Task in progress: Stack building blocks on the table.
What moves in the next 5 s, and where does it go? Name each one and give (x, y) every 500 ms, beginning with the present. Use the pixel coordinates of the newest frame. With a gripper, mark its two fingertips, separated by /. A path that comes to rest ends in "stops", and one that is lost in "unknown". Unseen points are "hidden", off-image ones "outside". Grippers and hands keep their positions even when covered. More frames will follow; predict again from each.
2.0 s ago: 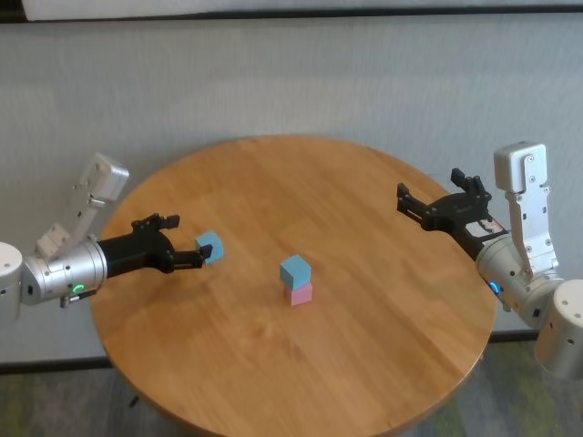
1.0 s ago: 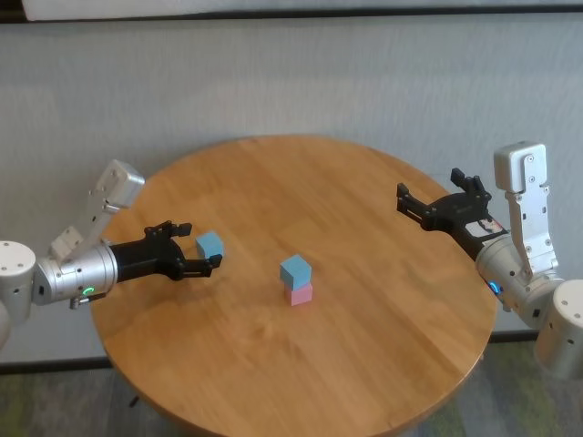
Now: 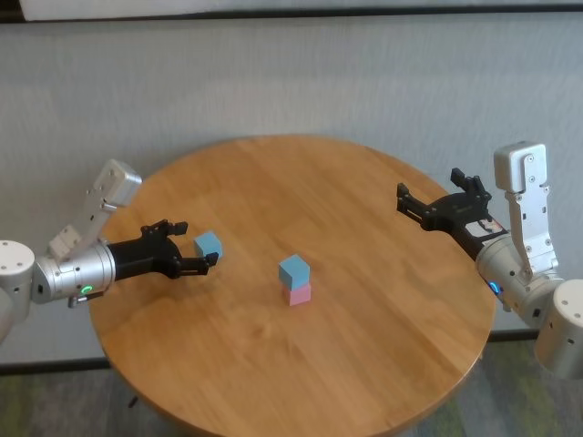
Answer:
robot's left gripper: (185, 228)/(214, 255) (185, 228)/(214, 255) (183, 225)/(213, 252) (184, 223)/(214, 250) (188, 221)/(220, 247) (190, 223)/(222, 248) (191, 227)/(223, 253) (196, 231)/(227, 256) stops

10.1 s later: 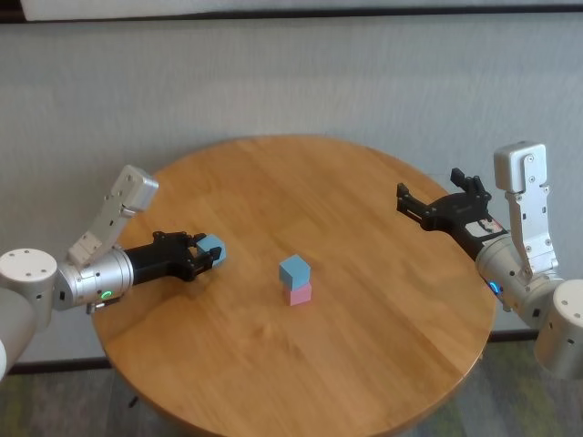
light blue cube: (211, 249) (200, 245) (201, 245) (207, 248) stops

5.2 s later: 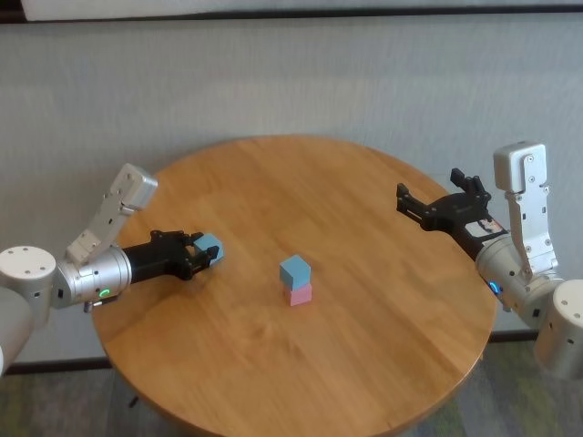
light blue cube: (209, 249) (209, 249) (208, 246) (207, 234) (207, 223) (240, 221) (249, 234) (259, 238) (269, 242) (276, 244) (282, 245)
robot's left gripper: (200, 241)/(213, 251) (200, 241)/(213, 251) (197, 234)/(210, 244) (186, 216)/(200, 226) (202, 210)/(215, 222) (229, 211)/(242, 225) (241, 219)/(253, 233) (253, 226)/(265, 241) (266, 233)/(276, 248) (272, 231)/(282, 247) (277, 231)/(288, 247)

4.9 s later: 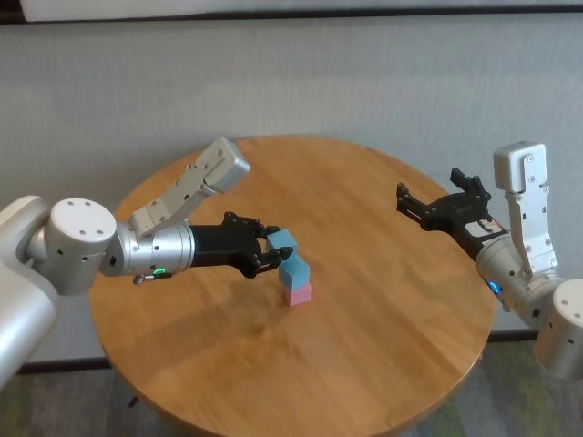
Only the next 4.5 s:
light blue cube: (281, 245) (286, 246) (293, 249) (298, 253) (299, 256) stops
robot's left gripper: (276, 231)/(287, 247) (281, 231)/(291, 247) (288, 233)/(298, 249) (293, 239)/(303, 255) (293, 242)/(304, 258) (293, 241)/(304, 258) (291, 235)/(306, 258) (278, 215)/(302, 250) (236, 199)/(266, 235) (192, 202)/(224, 234)

